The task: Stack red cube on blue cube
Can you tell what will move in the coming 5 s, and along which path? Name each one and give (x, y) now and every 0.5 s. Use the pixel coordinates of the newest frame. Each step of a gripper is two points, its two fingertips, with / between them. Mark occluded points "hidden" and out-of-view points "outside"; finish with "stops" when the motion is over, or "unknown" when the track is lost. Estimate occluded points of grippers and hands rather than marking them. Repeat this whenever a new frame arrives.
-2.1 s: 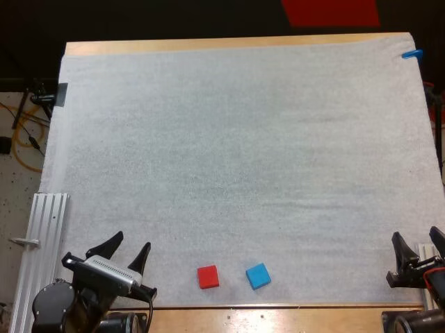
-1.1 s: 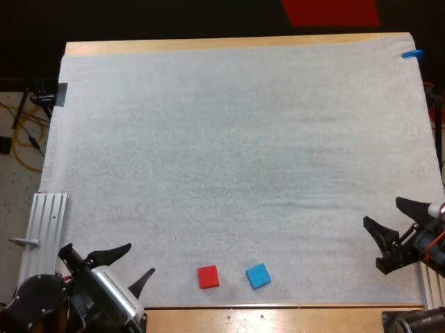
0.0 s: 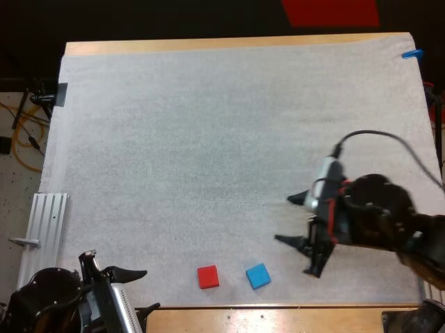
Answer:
red cube: (208, 277) (208, 277) (208, 277) (208, 277) (208, 277) (205, 271) (222, 253) (250, 252) (259, 260) (257, 265) (255, 270)
robot's right gripper: (277, 240)/(280, 201) (234, 286)/(223, 250) (220, 287)/(208, 256) (211, 294)/(199, 264) (210, 290)/(199, 262) (209, 284)/(202, 265) (210, 261)/(206, 238) (254, 262)/(254, 236) (260, 276)/(260, 252) (256, 282)/(255, 260) (253, 282)/(253, 261)

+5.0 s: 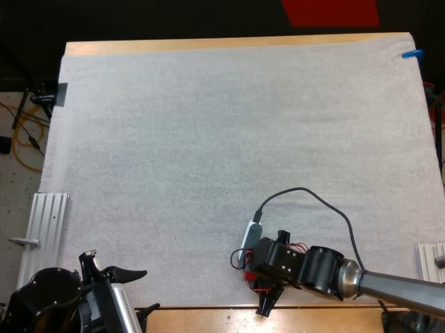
robot's left gripper: (141, 277)/(156, 306) (141, 277)/(156, 306) (141, 277)/(156, 306) (175, 222)/(194, 248) (147, 140)/(173, 152) (105, 142)/(131, 150) (95, 216)/(124, 225) (111, 265)/(137, 274) (112, 247)/(139, 255) (119, 238)/(144, 245) (119, 238)/(144, 245)
robot's right gripper: (253, 282)/(253, 261) (253, 283)/(254, 257) (252, 277)/(254, 248) (269, 189)/(284, 163) (355, 134)/(381, 117) (416, 140)/outside (423, 207)/outside (425, 245)/outside (417, 243)/outside (408, 242)/(439, 233) (407, 238)/(438, 229)

